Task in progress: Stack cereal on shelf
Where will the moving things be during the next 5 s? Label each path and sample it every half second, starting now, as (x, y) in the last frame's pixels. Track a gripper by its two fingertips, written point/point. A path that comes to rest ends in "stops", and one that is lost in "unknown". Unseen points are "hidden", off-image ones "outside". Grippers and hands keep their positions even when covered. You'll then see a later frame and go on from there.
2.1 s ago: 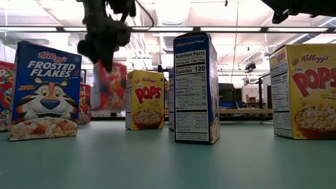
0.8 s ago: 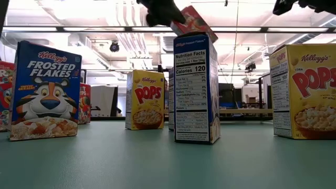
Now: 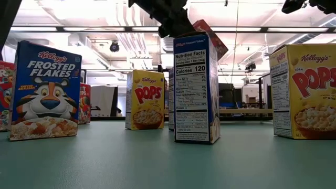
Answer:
red Froot Loops box: (206, 43) (209, 41) (211, 51) (210, 73) (209, 86) hidden hidden hidden hidden hidden hidden
robot's left gripper: (192, 39)/(195, 36) (196, 30)/(199, 26) (199, 47)/(201, 45) (201, 66)/(203, 65) (201, 74)/(204, 73) (199, 66)/(203, 65) (191, 37)/(194, 32) (169, 14)/(170, 6) (140, 13)/(139, 4) (133, 12)/(131, 2) (133, 13)/(131, 3)
robot's right gripper: outside outside outside outside outside outside (264, 0)/(264, 1) (249, 8)/(249, 8) (219, 21)/(219, 21) (212, 39)/(212, 39) (203, 53)/(203, 53)

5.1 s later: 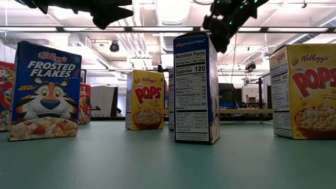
robot's right gripper: (202, 58)/(202, 58) (199, 59)/(199, 61) (204, 64)/(202, 67) (203, 74)/(201, 75) (203, 77)/(201, 78) (206, 78)/(204, 78) (212, 78)/(212, 79) (214, 79)/(213, 79) (213, 83)/(212, 83) (213, 77)/(213, 77) (216, 72)/(216, 73)

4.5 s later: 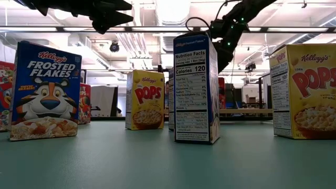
blue Frosted Flakes box: (187, 99) (187, 99) (187, 99) (187, 99) (187, 99) (187, 99) (187, 99) (187, 99) (188, 99) (204, 100) (212, 100)
robot's right gripper: (213, 77)/(213, 77) (216, 72)/(216, 73) (222, 80)/(222, 80) (222, 79)/(222, 79) (205, 61)/(205, 61) (196, 44)/(195, 45) (195, 54)/(191, 61) (196, 77)/(189, 81) (195, 77)/(190, 81) (201, 67)/(196, 71) (206, 48)/(204, 53)

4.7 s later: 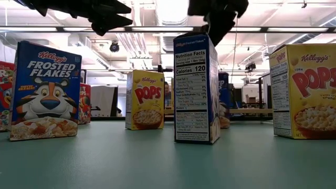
blue Frosted Flakes box: (212, 100) (212, 100) (212, 100) (212, 100) (216, 90) (221, 80) (227, 70) (238, 73) (244, 84) (245, 88) (245, 90)
robot's right gripper: (205, 53)/(202, 58) (207, 59)/(206, 64) (213, 81)/(209, 86) (213, 88)/(210, 91) (212, 87)/(210, 89) (214, 73)/(212, 76) (226, 56)/(224, 58) (240, 65)/(240, 66) (244, 76)/(242, 76) (246, 83)/(245, 83) (244, 83)/(242, 83)

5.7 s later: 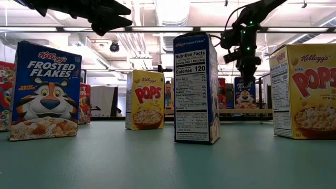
robot's right gripper: (246, 86)/(245, 86) (244, 84)/(243, 82) (245, 72)/(246, 72) (236, 67)/(237, 67) (250, 87)/(251, 87) (252, 88)/(252, 88) (256, 90)/(256, 89) (250, 94)/(250, 94) (245, 93)/(246, 92) stops

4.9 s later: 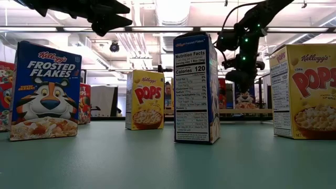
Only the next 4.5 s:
robot's left gripper: (131, 22)/(129, 12) (131, 22)/(129, 12) (131, 23)/(129, 13) (136, 32)/(135, 21) (142, 40)/(143, 28) (142, 52)/(143, 41) (145, 72)/(147, 67) (142, 79)/(144, 74) (141, 89)/(143, 85) (140, 88)/(141, 86)
robot's right gripper: (244, 93)/(244, 93) (246, 93)/(247, 92) (237, 77)/(237, 77) (217, 50)/(217, 50) (225, 24)/(225, 24) (237, 4)/(237, 4) (238, 5)/(238, 5) (238, 6)/(238, 6) stops

